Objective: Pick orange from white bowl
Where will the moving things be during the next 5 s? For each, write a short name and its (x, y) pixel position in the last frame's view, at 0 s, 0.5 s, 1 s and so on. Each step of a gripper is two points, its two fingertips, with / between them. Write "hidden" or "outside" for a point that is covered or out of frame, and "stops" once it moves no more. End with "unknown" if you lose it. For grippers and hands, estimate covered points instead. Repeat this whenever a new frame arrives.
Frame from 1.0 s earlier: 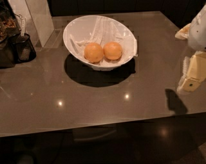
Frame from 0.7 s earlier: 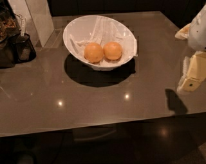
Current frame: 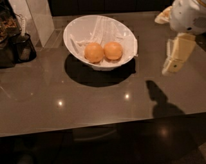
robot gripper: (165, 73)/(156, 20) (157, 66)/(147, 15) (146, 59)/(136, 13) (136, 54)/(128, 15) (132, 50)/(126, 21) (130, 52)/(121, 18) (125, 53)/(115, 19) (121, 53)/(115, 27) (120, 54)/(116, 34) (116, 60)/(112, 39) (113, 62)/(109, 42)

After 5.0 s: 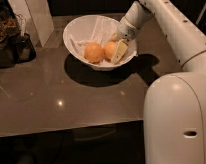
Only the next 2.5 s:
orange: (113, 51) (113, 51) (113, 52) (114, 49) (116, 43) (122, 39)
robot gripper: (113, 62)/(109, 42) (111, 61)/(108, 44) (110, 61)/(109, 45) (111, 58)/(110, 42) (115, 53)/(113, 35) (121, 50)/(118, 30)

